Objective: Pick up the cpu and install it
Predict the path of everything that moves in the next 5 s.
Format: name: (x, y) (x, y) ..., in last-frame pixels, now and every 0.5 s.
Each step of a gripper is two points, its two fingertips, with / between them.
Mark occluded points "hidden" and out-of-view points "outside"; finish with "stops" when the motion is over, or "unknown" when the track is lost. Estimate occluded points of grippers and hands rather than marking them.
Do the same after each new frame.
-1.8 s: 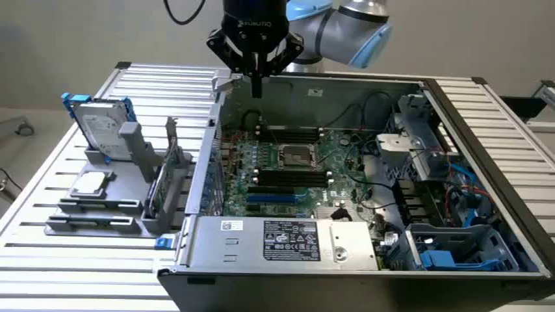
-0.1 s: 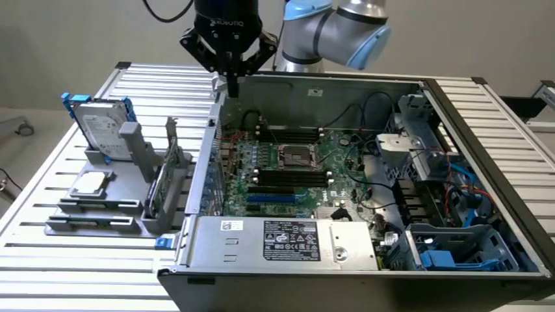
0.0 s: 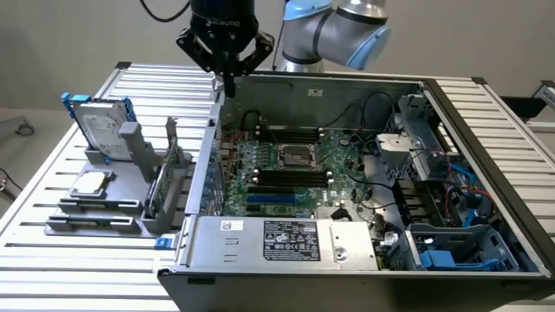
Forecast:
gripper: (231, 94)/(231, 94) (215, 94)/(214, 94) (198, 94)/(198, 94) (182, 95)/(182, 95) (167, 95)/(167, 95) (152, 97)/(152, 97) (138, 98)/(137, 98) (123, 100)/(123, 100) (109, 102)/(108, 102) (94, 104)/(94, 104) (81, 106)/(80, 106)

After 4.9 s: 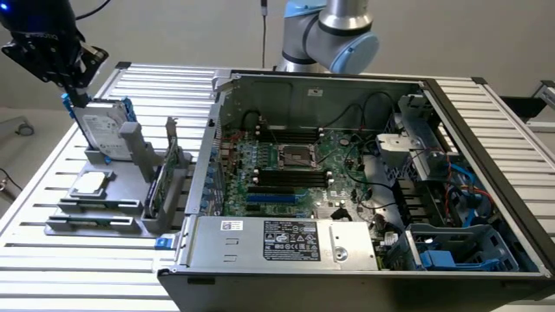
gripper: (83, 105)/(83, 105) (71, 107)/(71, 107) (60, 109)/(59, 109) (55, 110)/(55, 110) (54, 111)/(53, 111) (52, 112)/(52, 112) (57, 114)/(46, 112) (63, 114)/(39, 111) (69, 115)/(38, 112) (70, 119)/(40, 116) (72, 123)/(42, 120)

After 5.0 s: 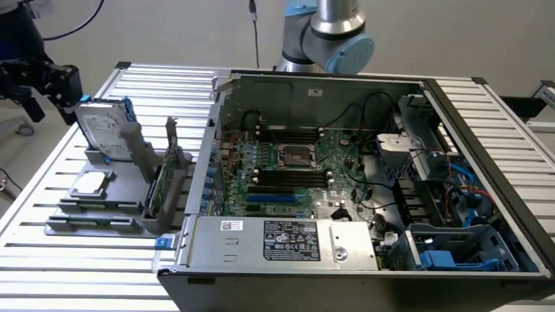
gripper: (72, 123)/(42, 120) (75, 127)/(45, 124) (79, 131)/(45, 128) (81, 135)/(47, 133) (84, 140)/(50, 138) (86, 146)/(52, 144) (88, 151)/(54, 149) (89, 157)/(55, 155) (90, 163)/(57, 161) (92, 167)/(59, 165) (94, 170)/(62, 168)

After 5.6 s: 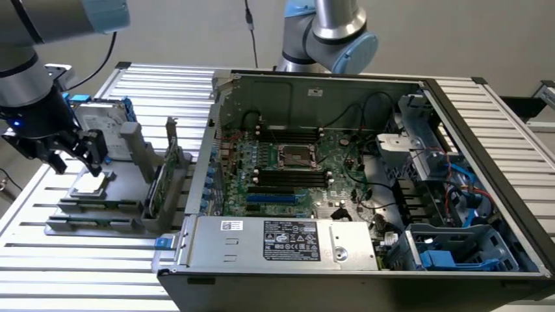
gripper: (97, 174)/(65, 172) (99, 177)/(67, 175) (102, 179)/(70, 178) (104, 181)/(73, 180) (106, 181)/(75, 180) stops

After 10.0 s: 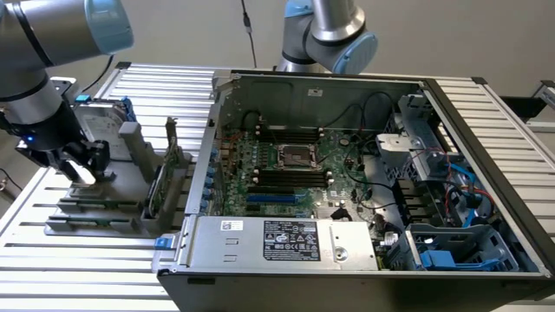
silver square CPU: (85, 178) (81, 169) (77, 161) (74, 152) (76, 143) (84, 134) (91, 125) (99, 115) (111, 111) (123, 107) (130, 104)
gripper: (100, 179)/(75, 178) (95, 171)/(70, 170) (90, 163)/(64, 162) (87, 155)/(60, 154) (91, 146)/(63, 145) (99, 137)/(70, 135) (107, 127)/(77, 125) (117, 119)/(87, 117) (130, 113)/(99, 111) (142, 109)/(111, 106) (154, 104)/(123, 102)

